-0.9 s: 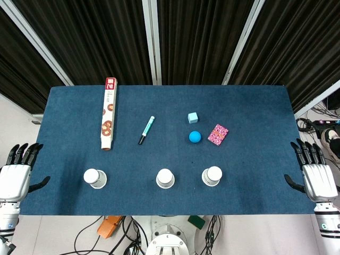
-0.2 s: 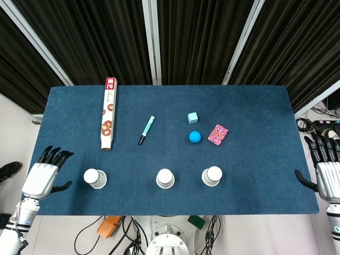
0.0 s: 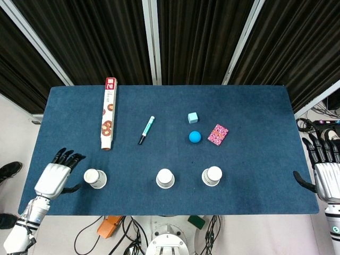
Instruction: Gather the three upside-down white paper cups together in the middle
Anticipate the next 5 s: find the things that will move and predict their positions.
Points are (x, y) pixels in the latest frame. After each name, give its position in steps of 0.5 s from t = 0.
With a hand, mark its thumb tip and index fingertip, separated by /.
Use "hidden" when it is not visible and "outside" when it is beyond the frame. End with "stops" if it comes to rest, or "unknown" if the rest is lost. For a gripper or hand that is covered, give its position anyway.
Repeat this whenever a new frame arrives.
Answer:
white paper cup: (95, 178) (95, 178) (98, 179) (109, 175) (129, 176) (144, 178) stops
white paper cup: (212, 176) (212, 176) (212, 176) (212, 176) (212, 176) (212, 176) (212, 176) (212, 176) (212, 176) (212, 176) (205, 174)
left robot hand: (81, 185)/(85, 157) (87, 185)/(91, 163) (90, 186)/(95, 169) (100, 181)/(104, 165) (121, 182)/(126, 166) (136, 182)/(142, 167) (138, 182)/(144, 166) (126, 182)/(133, 157) (98, 173)/(99, 143) (88, 171)/(86, 141) (83, 171)/(81, 141)
right robot hand: (294, 172)/(303, 138) (291, 173)/(299, 139) (291, 174)/(298, 141) (292, 174)/(300, 141) (293, 175)/(301, 141) (293, 175)/(302, 142) (292, 175)/(300, 142) (275, 177)/(278, 145) (234, 183)/(225, 154) (216, 183)/(205, 163) (209, 179)/(199, 164)

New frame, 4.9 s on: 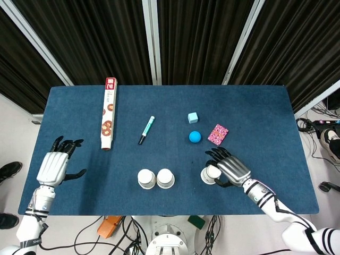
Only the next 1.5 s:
white paper cup: (211, 174) (180, 172) (159, 174) (151, 176)
left robot hand: (86, 170)/(83, 140) (75, 173)/(71, 144) (69, 176)/(65, 147) (68, 176)/(63, 147)
right robot hand: (215, 180)/(206, 165) (186, 178)/(174, 163) (165, 179)/(150, 166) (157, 181)/(141, 168)

